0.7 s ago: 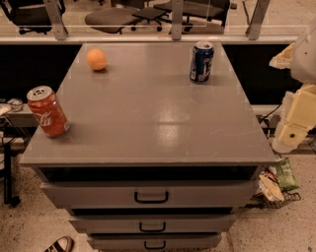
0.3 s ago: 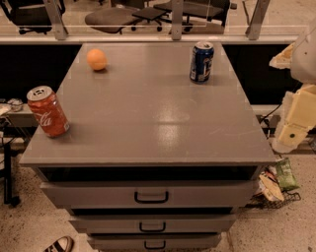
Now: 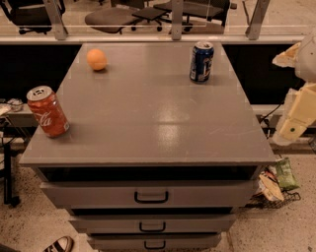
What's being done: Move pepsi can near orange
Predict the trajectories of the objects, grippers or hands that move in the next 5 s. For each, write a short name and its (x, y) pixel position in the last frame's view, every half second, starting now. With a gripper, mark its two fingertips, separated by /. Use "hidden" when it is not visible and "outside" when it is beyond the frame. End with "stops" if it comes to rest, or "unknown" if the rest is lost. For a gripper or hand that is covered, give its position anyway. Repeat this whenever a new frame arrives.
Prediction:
blue pepsi can: (201, 62) (201, 62) (201, 62) (201, 62) (201, 62) (201, 62) (201, 62) (202, 62) (210, 51) (216, 41) (208, 39)
robot gripper: (276, 142)/(273, 62) (267, 123)/(271, 52) (256, 107)/(267, 45) (243, 95)/(260, 41) (225, 88)/(246, 41) (209, 82)/(231, 43) (192, 77)/(215, 45) (191, 68)/(205, 49) (200, 54)/(210, 40) (205, 44)/(217, 29) (198, 43)/(209, 28)

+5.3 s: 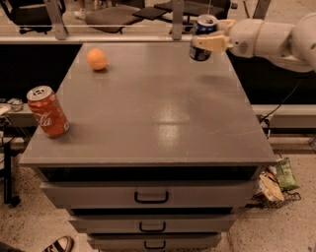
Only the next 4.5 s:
blue pepsi can: (203, 38) (177, 41) (151, 48) (132, 49) (122, 50) (116, 52) (113, 55) stops
robot gripper: (193, 42)/(204, 27) (166, 45)/(177, 29) (140, 51)/(151, 35) (121, 53)/(132, 37) (111, 54)/(122, 39) (105, 55)/(116, 41) (103, 57)/(114, 44) (102, 61)/(118, 43) (100, 68)/(131, 33) (125, 58)/(152, 19)

